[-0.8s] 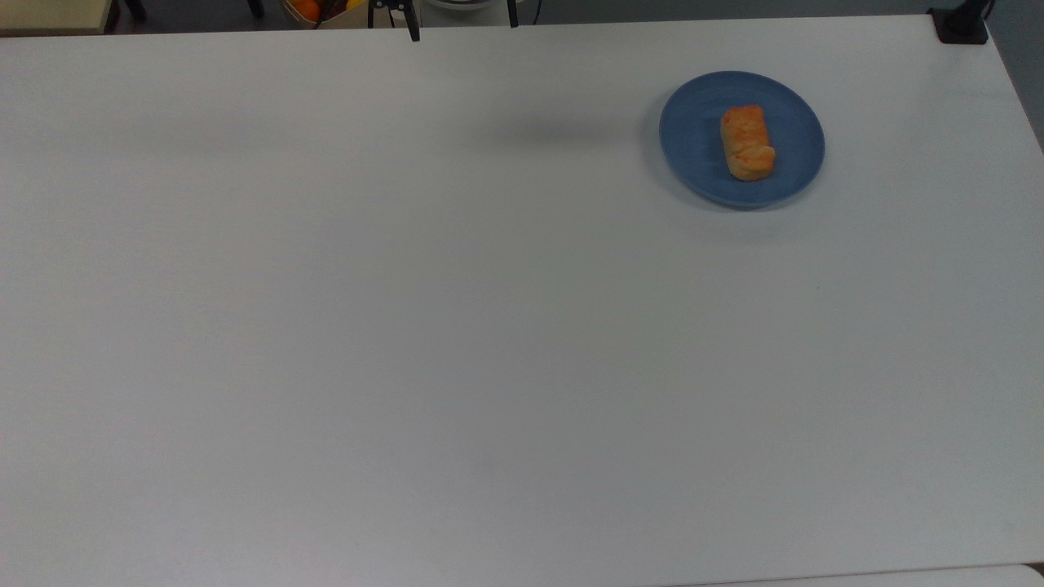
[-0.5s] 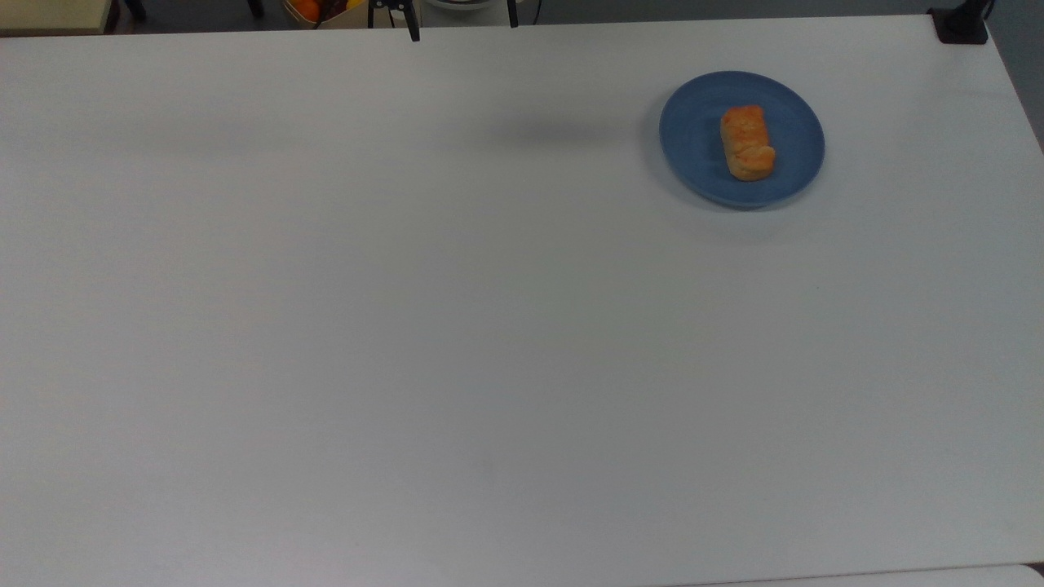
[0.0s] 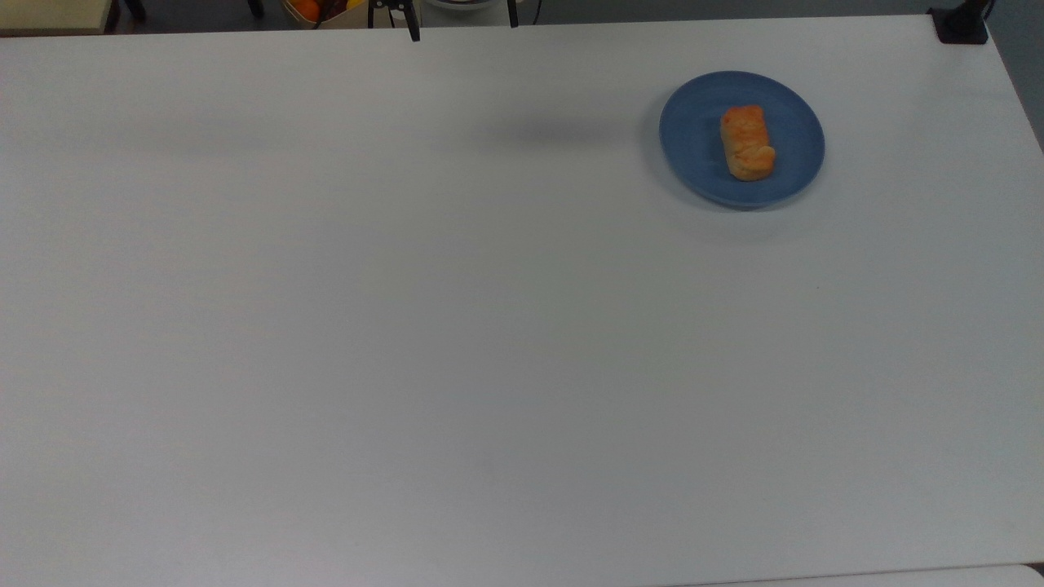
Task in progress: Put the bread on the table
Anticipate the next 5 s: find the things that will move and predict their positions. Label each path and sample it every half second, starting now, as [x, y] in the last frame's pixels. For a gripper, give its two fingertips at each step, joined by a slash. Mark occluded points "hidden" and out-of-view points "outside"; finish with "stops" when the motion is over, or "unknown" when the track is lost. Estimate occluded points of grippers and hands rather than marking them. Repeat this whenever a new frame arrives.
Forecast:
golden-brown bread: [747, 142] [747, 142] [747, 142] [747, 142] [747, 142] [747, 142] [747, 142] [747, 142] [749, 143] [745, 142] [717, 142]
gripper: [421, 43]/[509, 31] [432, 48]/[517, 32] [502, 35]/[580, 12] [606, 32]/[679, 13] [686, 65]/[758, 51] [725, 104]/[796, 94] [720, 124]/[785, 115] [714, 143]/[777, 134] [728, 144]/[770, 137] [735, 147]/[751, 144] [719, 134]/[737, 132]

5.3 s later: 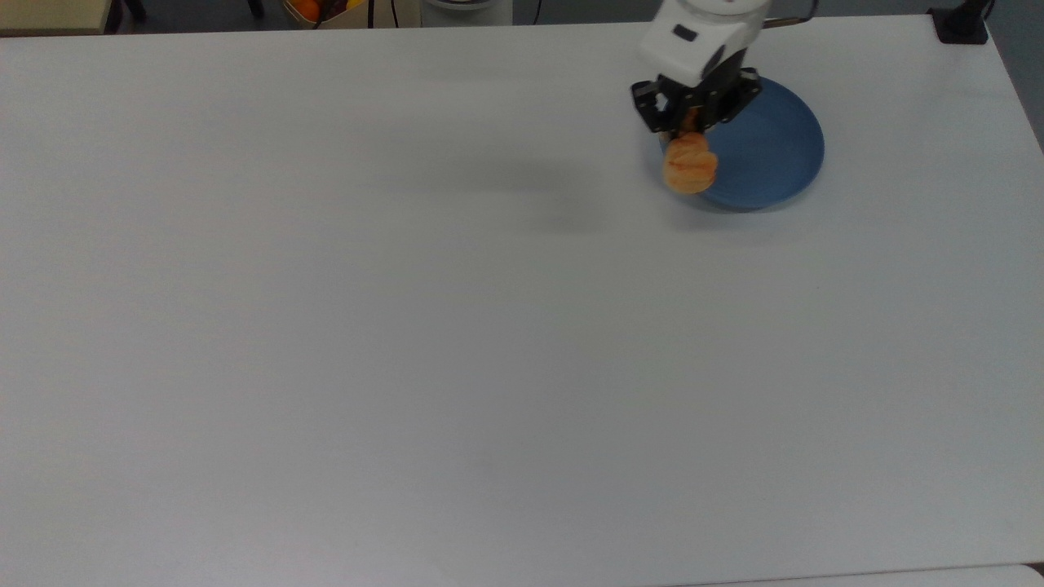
golden-brown bread: [692, 145] [556, 211] [492, 310] [483, 363] [484, 380] stops
gripper: [672, 150]/[694, 148] [539, 215]/[563, 211] [470, 313]/[493, 307] [467, 366]/[490, 360] [460, 381]/[497, 371] [440, 383]/[510, 363] [404, 309]/[486, 305] [373, 84]/[459, 99] outside outside [405, 44]/[492, 35]

